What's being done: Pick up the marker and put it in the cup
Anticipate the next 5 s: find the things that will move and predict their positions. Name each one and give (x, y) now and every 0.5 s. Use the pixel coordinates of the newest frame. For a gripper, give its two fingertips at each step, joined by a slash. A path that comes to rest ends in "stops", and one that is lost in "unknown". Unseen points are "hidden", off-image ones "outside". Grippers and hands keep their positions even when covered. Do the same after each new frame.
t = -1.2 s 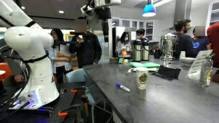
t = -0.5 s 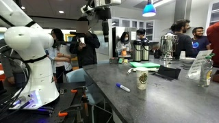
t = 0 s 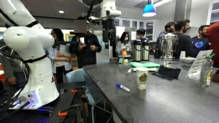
white marker with blue cap: (123, 88) (123, 88) (123, 88) (123, 88) (123, 88) (123, 88) (124, 87) (129, 83) (139, 71) (143, 62) (144, 61)
gripper: (108, 48)/(111, 46) (113, 60)/(119, 56) (112, 74)/(119, 69) (117, 81)/(124, 76) (121, 85)/(126, 81) (123, 90)/(127, 86) (125, 91)/(127, 90) (133, 86)/(134, 85) (146, 70)/(147, 70) (148, 60)/(149, 59) (148, 59)/(148, 58)

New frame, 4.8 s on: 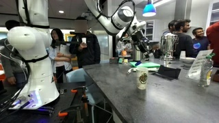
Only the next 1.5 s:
white marker with blue cap: (144, 60) (144, 63) (146, 64) (147, 66)
gripper: (148, 58)/(149, 57) (148, 60)/(149, 60) (151, 61)/(151, 60) (151, 62)/(151, 61)

